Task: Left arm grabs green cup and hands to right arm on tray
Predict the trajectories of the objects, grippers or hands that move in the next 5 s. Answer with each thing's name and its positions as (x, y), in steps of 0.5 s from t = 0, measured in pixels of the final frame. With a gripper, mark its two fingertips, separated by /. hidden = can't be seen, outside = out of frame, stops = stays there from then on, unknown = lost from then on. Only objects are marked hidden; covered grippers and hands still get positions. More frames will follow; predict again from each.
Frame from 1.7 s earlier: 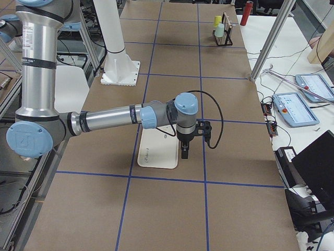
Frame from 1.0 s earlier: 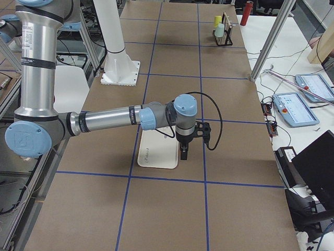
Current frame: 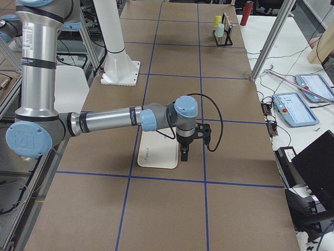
robot's left gripper: (195, 1)/(195, 5) (199, 2)/(199, 6) (204, 9)/(204, 13) (209, 18)/(210, 23) (215, 23)/(215, 29) (216, 25)/(216, 31) (217, 26)/(217, 32) (218, 26)/(218, 33) (218, 27)/(218, 33) (219, 27)/(219, 32) (223, 20)/(223, 24)
robot's right gripper: (185, 143)/(184, 160) (185, 143)/(184, 159) (185, 140)/(186, 157) (184, 140)/(185, 156) (184, 140)/(185, 156) (184, 140)/(185, 155) (184, 139)/(186, 155) stops

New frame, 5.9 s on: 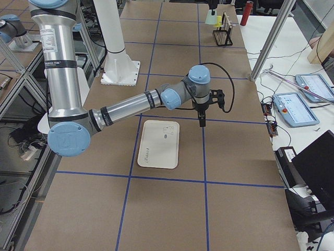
pale green cup: (211, 18) (204, 21) (198, 24) (192, 24) (186, 22) (183, 22) (182, 23) (180, 23) (180, 24) (179, 25) (178, 27)
robot's left gripper: (210, 15)/(212, 17) (200, 27)/(203, 27) (195, 28)/(200, 25) (187, 24)/(194, 19) (182, 22)/(190, 17) (181, 22)/(189, 16) (179, 23)/(187, 17) (176, 23)/(185, 18) (174, 25)/(182, 20) (173, 25)/(182, 20) (173, 22)/(185, 15)
robot's right gripper: (200, 111)/(202, 126) (200, 84)/(198, 98) (192, 59)/(188, 74) (182, 46)/(179, 61) (183, 34)/(179, 47) (183, 30)/(179, 44) (180, 27)/(176, 40) (179, 26)/(176, 37) (178, 27)/(176, 35) (177, 30)/(177, 31) (178, 33)/(177, 34)

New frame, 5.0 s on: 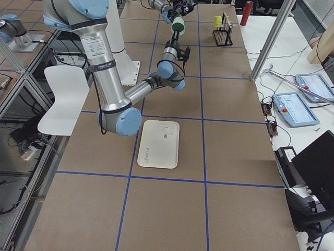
pale green cup: (178, 26) (180, 50) (182, 75) (183, 97) (185, 114) (187, 129) (188, 137) hidden (166, 138) (163, 139) (160, 139)
robot's left gripper: (173, 23)/(185, 15) (178, 21)/(189, 14) (181, 20)/(191, 12) (188, 17)/(197, 9) (193, 14)/(200, 8) (194, 8)/(200, 3) (195, 4)/(200, 1) (198, 2)/(202, 1) (198, 1)/(200, 2) stops
robot's right gripper: (178, 32)/(177, 33) (181, 55)/(180, 56) (181, 82)/(181, 83) (184, 103)/(184, 103) (182, 121)/(182, 121) (184, 135)/(184, 136) (189, 148)/(189, 149) (188, 146)/(188, 147) (170, 143)/(171, 144) (163, 144)/(163, 145) (162, 143)/(162, 145)

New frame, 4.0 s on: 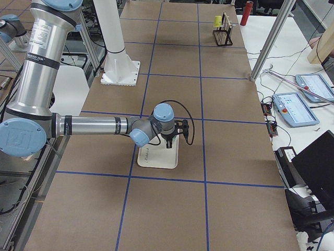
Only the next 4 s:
pale green cup: (166, 138) (163, 139) (160, 139) stops
robot's left gripper: (198, 1)/(200, 2) outside/(199, 1) (197, 0)/(199, 1) (194, 1)/(195, 2) (189, 2)/(188, 5) (185, 4)/(184, 8) stops
robot's right gripper: (170, 143)/(171, 144) (163, 144)/(163, 145) (162, 143)/(162, 145) (165, 134)/(165, 146) (174, 136)/(175, 152) (182, 141)/(184, 157) (182, 144)/(183, 160) stops

